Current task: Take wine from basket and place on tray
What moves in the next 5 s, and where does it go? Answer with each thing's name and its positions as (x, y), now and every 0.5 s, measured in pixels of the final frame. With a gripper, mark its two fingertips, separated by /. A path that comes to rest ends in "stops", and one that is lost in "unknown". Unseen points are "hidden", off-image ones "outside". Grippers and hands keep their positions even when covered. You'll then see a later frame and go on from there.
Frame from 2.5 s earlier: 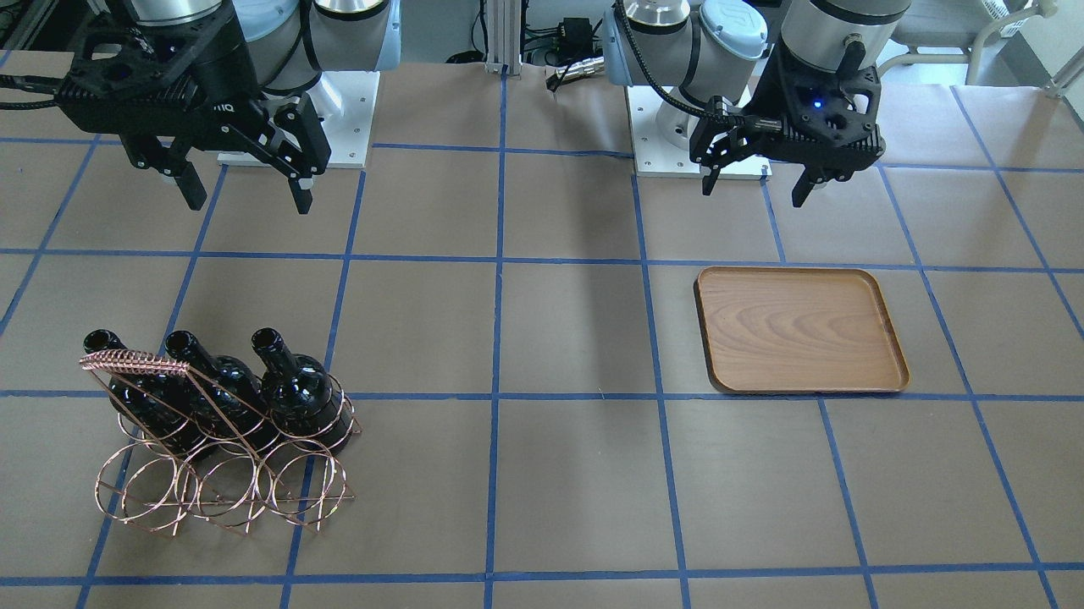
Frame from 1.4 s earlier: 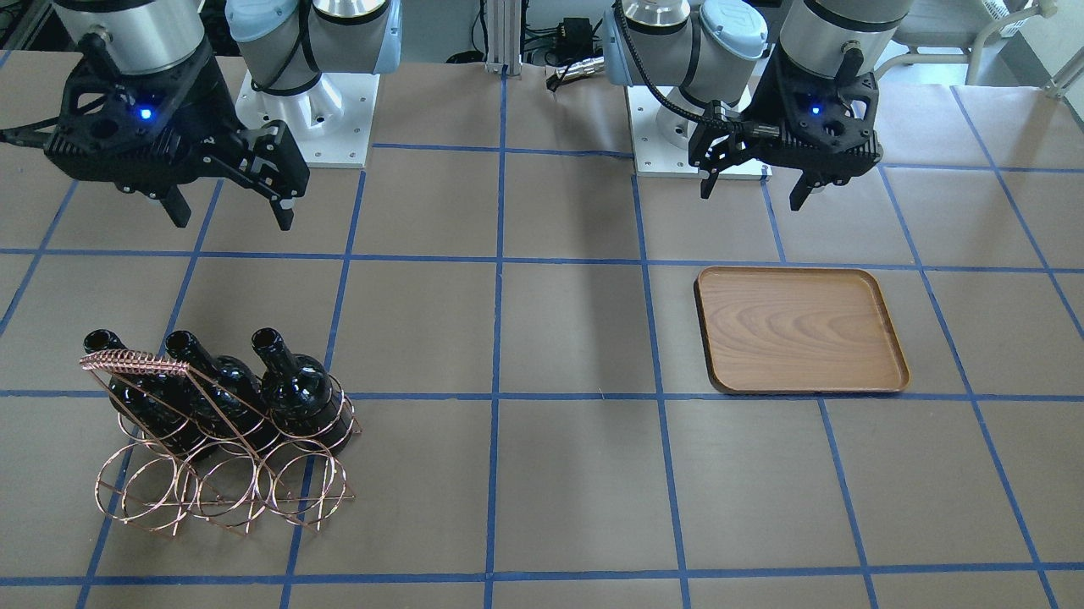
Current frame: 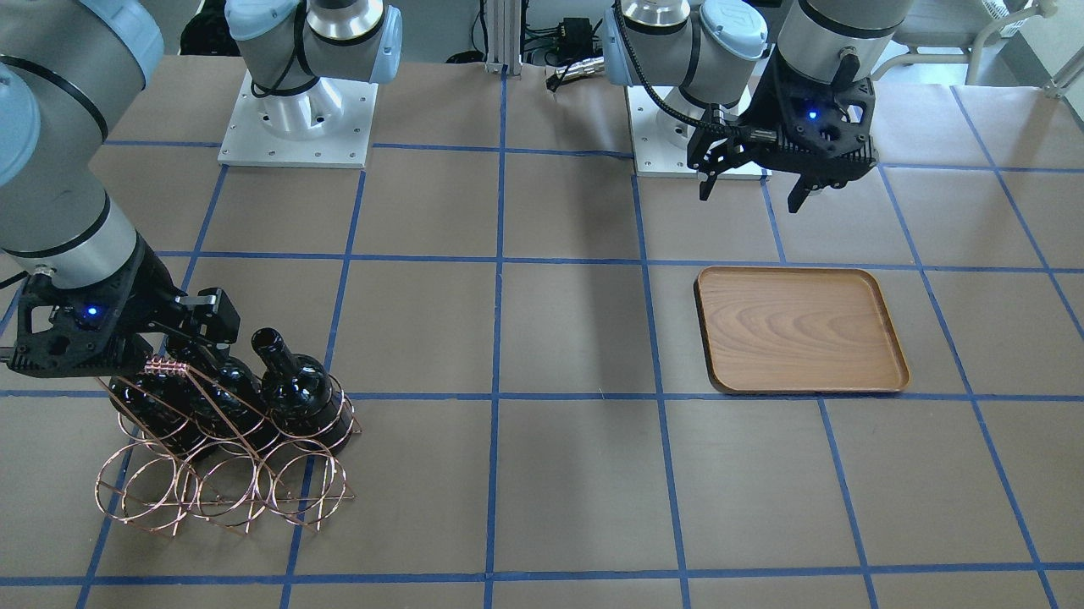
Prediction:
dark wine bottle: (222, 394) (222, 394) (221, 392) (217, 386) (215, 375) (234, 307) (288, 272) (397, 287) (506, 302) (588, 315) (609, 322)
robot's left gripper: (787, 207)/(706, 196) (786, 207)/(705, 196) (785, 207)/(704, 196) (782, 208)/(702, 197) (782, 207)/(702, 196) (783, 208)/(704, 197) (796, 209)/(716, 200) (858, 214)/(779, 212) (914, 218)/(836, 213) (921, 217)/(843, 212) (929, 216)/(850, 212)
robot's right gripper: (222, 351)/(149, 353) (223, 357)/(159, 359) (218, 357)/(173, 358) (211, 359)/(181, 361) (178, 334)/(143, 336) (159, 231)/(122, 231) (275, 218)/(244, 216) (431, 245)/(404, 239) (542, 256)/(517, 248) (604, 271)/(580, 262) (642, 293)/(618, 283)

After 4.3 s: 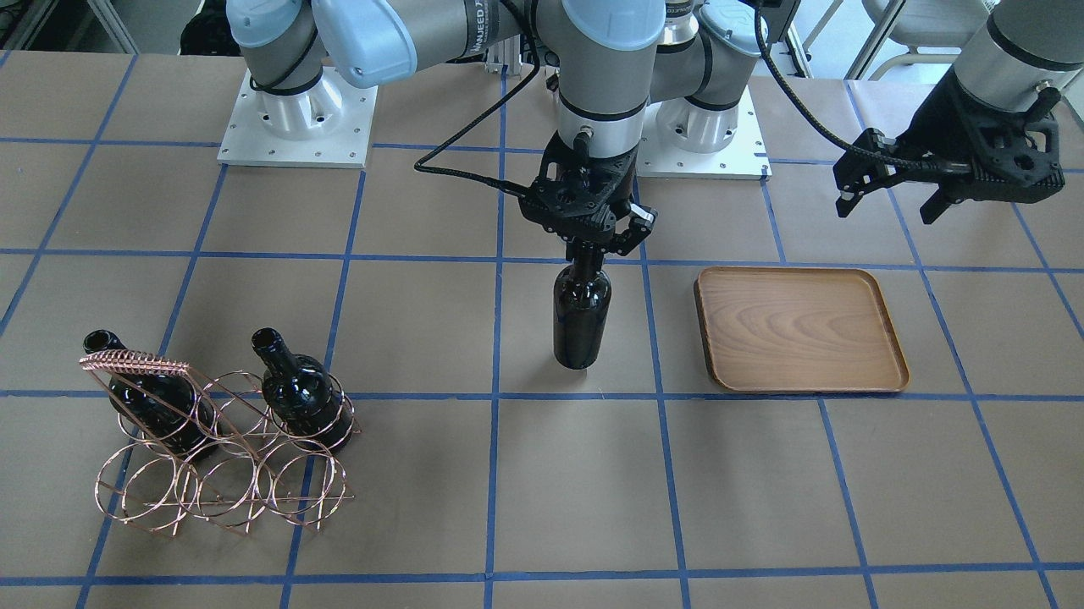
dark wine bottle: (581, 313) (603, 320) (624, 326) (642, 332) stops
robot's left gripper: (920, 218)/(842, 212) (928, 215)/(849, 211) (931, 217)/(852, 214) (932, 219)/(853, 215) (933, 219)/(854, 216) (933, 220)/(854, 216) (927, 223)/(849, 221) (856, 225)/(775, 224) (750, 232)/(672, 227) (715, 278)/(641, 271) (697, 299)/(632, 292)
robot's right gripper: (594, 266)/(570, 258) (627, 285)/(603, 275) (656, 299)/(632, 288) (658, 292)/(634, 282) (660, 289)/(635, 279) (683, 290)/(617, 266) (662, 272)/(590, 248) (544, 234)/(463, 219) (398, 189)/(304, 184) (317, 178)/(216, 179) (288, 179)/(185, 179)

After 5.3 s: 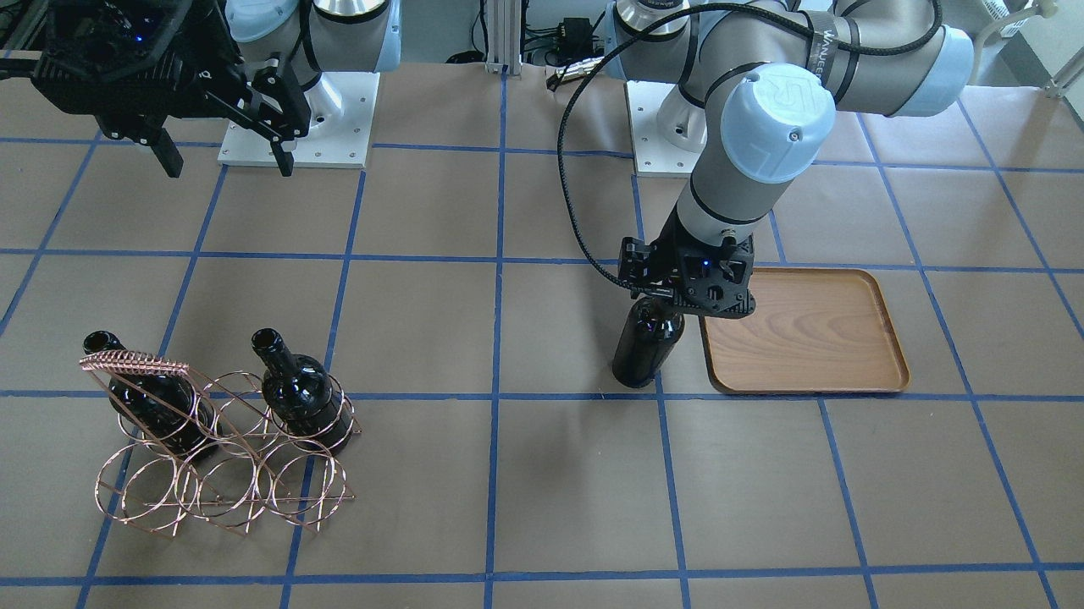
dark wine bottle: (649, 335) (649, 335) (649, 335) (649, 335) (649, 335) (649, 335) (649, 335) (649, 335) (651, 335) (653, 335) (714, 324)
robot's left gripper: (688, 297)/(636, 292) (684, 290)/(635, 285) (662, 283)/(656, 282) (662, 276)/(657, 275) (691, 271)/(635, 265) (703, 285)/(636, 278) (693, 287)/(644, 283) (690, 293)/(643, 289) (681, 295)/(649, 292) (680, 295)/(655, 293) (740, 284)/(713, 281)

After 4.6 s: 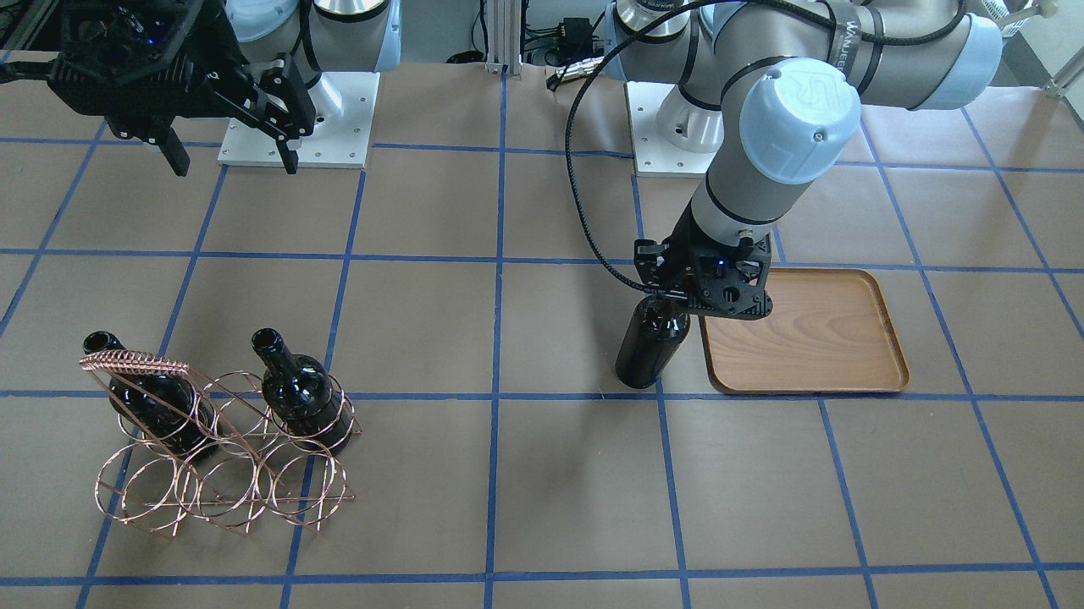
dark wine bottle: (654, 335) (734, 321) (814, 306) (834, 303) stops
robot's left gripper: (685, 294)/(660, 292) (771, 277)/(744, 274) (872, 264)/(846, 259) (891, 264)/(867, 259) (886, 269)/(863, 264) (890, 269)/(867, 263) (889, 271)/(866, 266) (907, 270)/(856, 260) (930, 244)/(858, 235) (919, 196)/(842, 201) (829, 199)/(746, 196)

